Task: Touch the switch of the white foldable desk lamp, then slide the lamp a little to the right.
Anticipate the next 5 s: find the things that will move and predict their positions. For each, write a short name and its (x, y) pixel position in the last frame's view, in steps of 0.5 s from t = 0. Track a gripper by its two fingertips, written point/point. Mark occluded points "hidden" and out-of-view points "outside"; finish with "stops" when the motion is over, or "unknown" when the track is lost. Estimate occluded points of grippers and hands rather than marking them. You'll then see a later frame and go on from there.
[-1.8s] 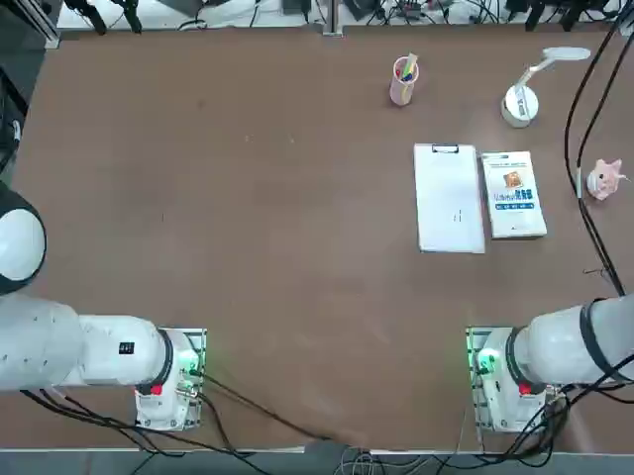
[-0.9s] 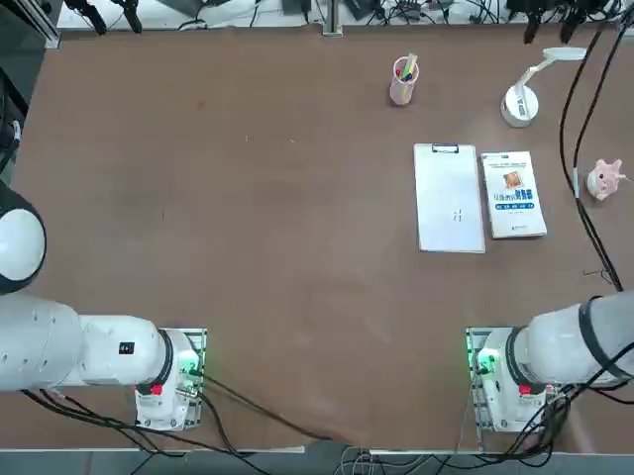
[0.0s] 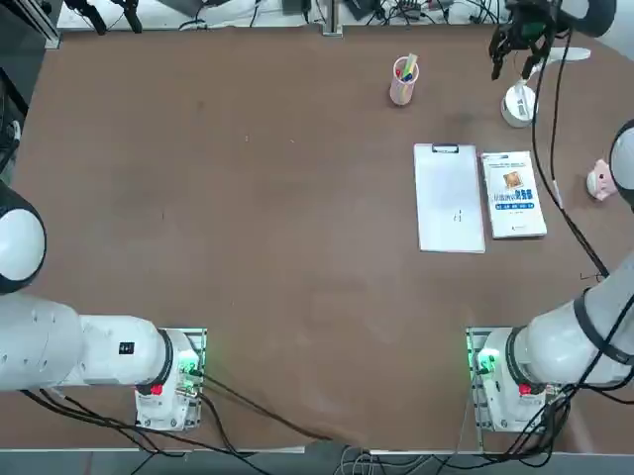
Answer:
right gripper: (494, 79)/(525, 78) (489, 97)/(518, 95) (485, 113)/(513, 109) (489, 120)/(515, 115) (494, 120)/(514, 116) (494, 119)/(512, 116) (498, 115)/(509, 113) (501, 114)/(508, 113) stops

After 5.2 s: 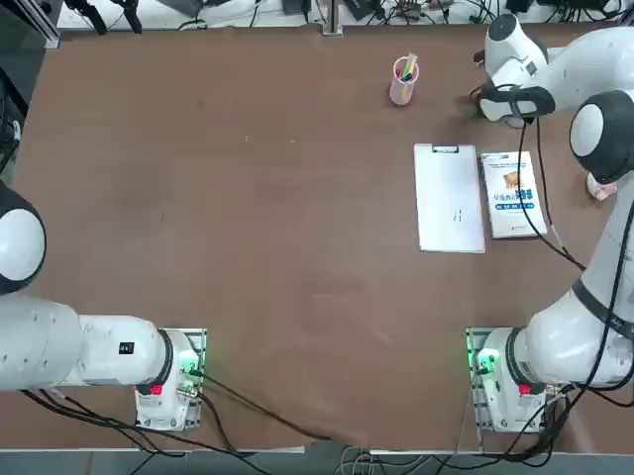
right gripper: (506, 114)/(512, 113) (507, 110)/(513, 109) (501, 100)/(507, 100) (499, 101)/(505, 101) (493, 104)/(499, 103) (488, 98)/(494, 97) (501, 84)/(514, 86) (508, 75)/(525, 83) (512, 73)/(531, 83) (516, 73)/(535, 83) (521, 72)/(539, 83)

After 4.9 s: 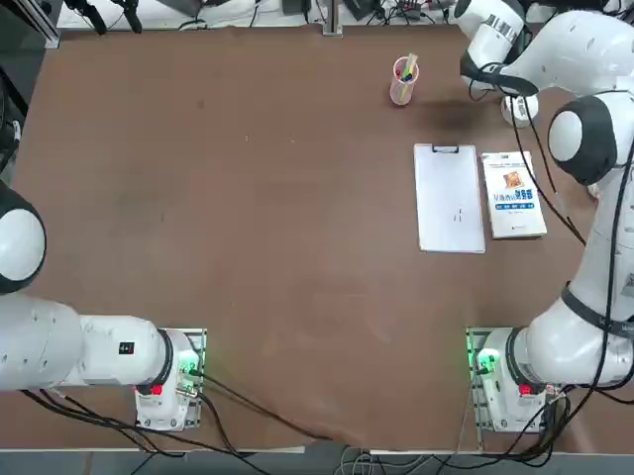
white foldable desk lamp: (534, 88) (534, 88) (534, 88) (534, 88) (534, 88) (534, 88) (534, 88) (543, 98) (560, 100) (566, 107) (563, 115)
right gripper: (520, 72)/(539, 83) (522, 72)/(540, 83) (523, 72)/(539, 84) (526, 74)/(537, 83) (529, 76)/(535, 81) (529, 76)/(535, 81) (530, 76)/(536, 81) (544, 85)/(550, 90) (564, 87)/(570, 92) (571, 96)/(577, 101) (567, 105)/(573, 110)

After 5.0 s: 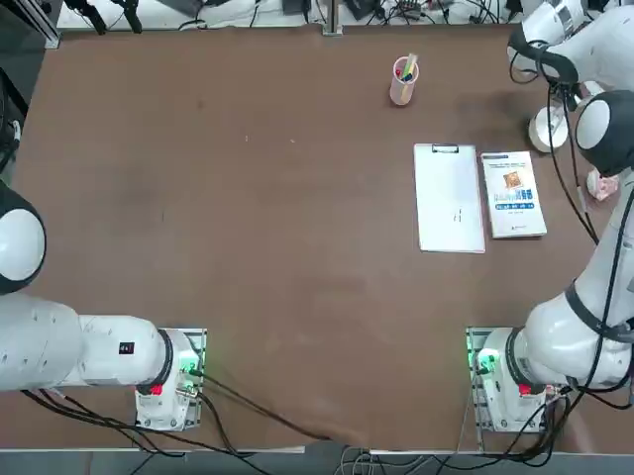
right gripper: (567, 105)/(573, 110) (563, 107)/(571, 114) (552, 105)/(567, 115) (539, 98)/(555, 108) (526, 83)/(540, 92) (513, 60)/(525, 71) (512, 42)/(532, 44) (515, 33)/(544, 24) (510, 25)/(539, 18) (508, 22)/(536, 12) (508, 22)/(536, 10)

